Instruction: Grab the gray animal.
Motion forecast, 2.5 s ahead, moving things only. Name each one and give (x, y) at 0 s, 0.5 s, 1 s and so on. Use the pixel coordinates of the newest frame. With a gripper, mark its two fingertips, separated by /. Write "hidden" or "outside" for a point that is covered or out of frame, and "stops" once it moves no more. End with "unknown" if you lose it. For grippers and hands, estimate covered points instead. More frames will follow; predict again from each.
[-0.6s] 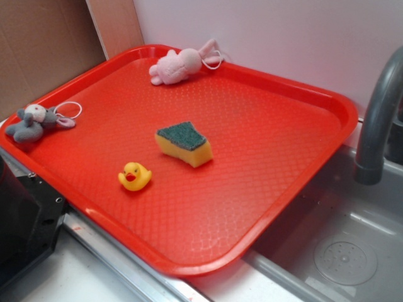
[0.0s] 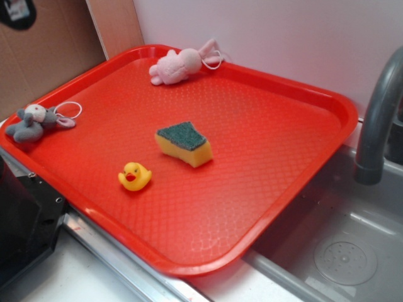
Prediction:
gray plush bunny: (37, 123) (37, 123) (37, 123) (37, 125) (38, 104) (43, 50)
robot's right gripper: outside/(25, 21) (6, 84)/(30, 92) (20, 106)/(39, 124) (39, 126)/(54, 144) (43, 118)/(56, 131) (41, 56)/(60, 68)

